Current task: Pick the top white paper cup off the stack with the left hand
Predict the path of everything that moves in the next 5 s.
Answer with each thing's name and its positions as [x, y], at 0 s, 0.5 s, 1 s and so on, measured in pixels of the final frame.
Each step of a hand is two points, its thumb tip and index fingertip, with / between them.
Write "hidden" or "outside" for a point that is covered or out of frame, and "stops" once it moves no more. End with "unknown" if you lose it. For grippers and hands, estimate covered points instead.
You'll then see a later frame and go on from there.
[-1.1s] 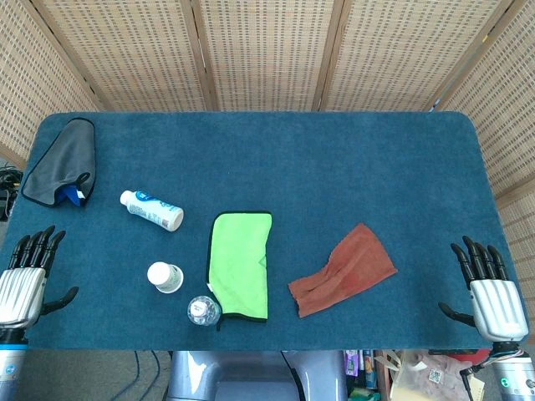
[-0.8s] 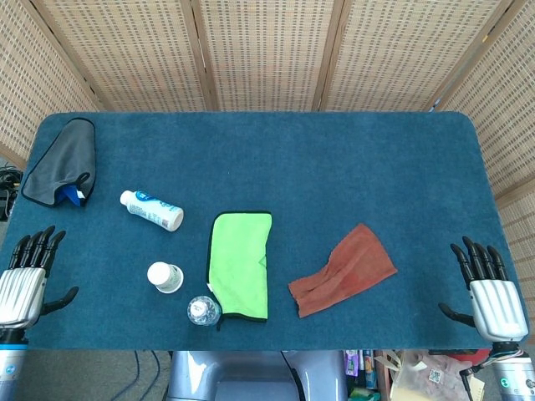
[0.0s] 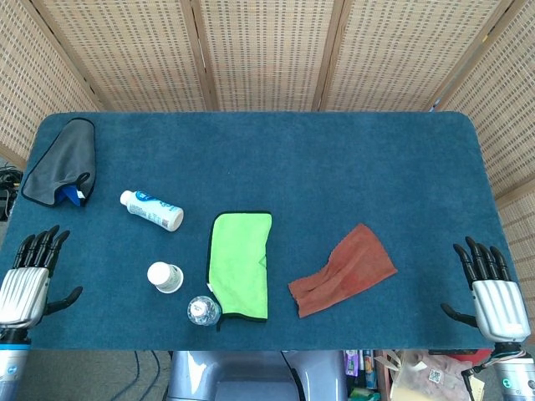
white paper cup: [165, 277] [165, 277] [165, 277] [165, 277] [165, 277] [165, 277] [165, 277] [164, 275] [162, 271] [152, 255] [121, 243]
left hand: [81, 288]/[69, 231] [95, 282]/[96, 233] [119, 283]/[127, 245] [143, 289]/[153, 253] [152, 288]/[161, 255] [155, 287]/[162, 258] [155, 285]/[161, 260] [155, 284]/[160, 260] [153, 281]/[157, 257] [141, 267]/[145, 241] [109, 255]/[111, 229]

